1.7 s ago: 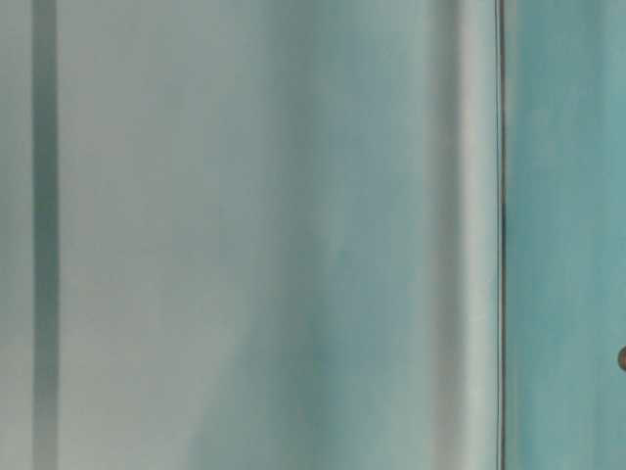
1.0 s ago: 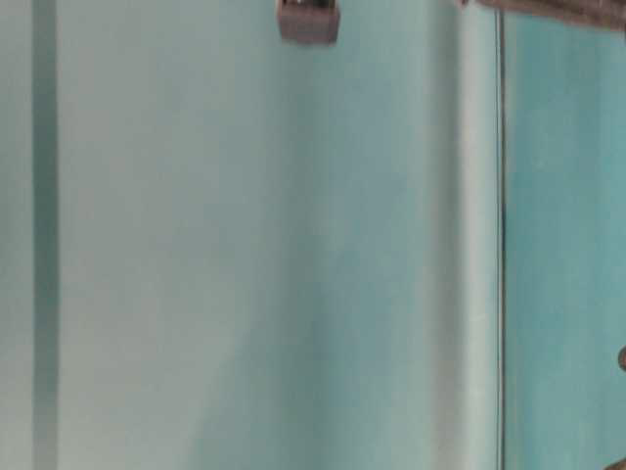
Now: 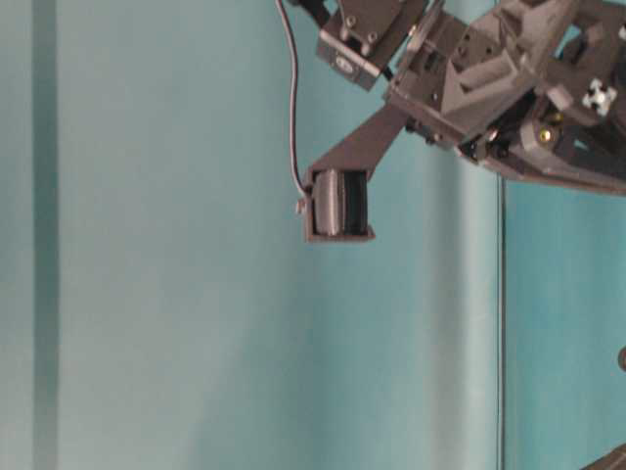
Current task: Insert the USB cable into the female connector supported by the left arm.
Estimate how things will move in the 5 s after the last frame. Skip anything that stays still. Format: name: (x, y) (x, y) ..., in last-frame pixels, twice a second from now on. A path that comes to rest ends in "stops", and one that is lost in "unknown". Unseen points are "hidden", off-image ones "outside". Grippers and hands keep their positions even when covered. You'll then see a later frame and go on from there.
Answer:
dark round knob of connector holder: (623, 358) (623, 358) (623, 358) (623, 358) (623, 358) (623, 358) (623, 358) (623, 358) (623, 357) (622, 349) (622, 345)

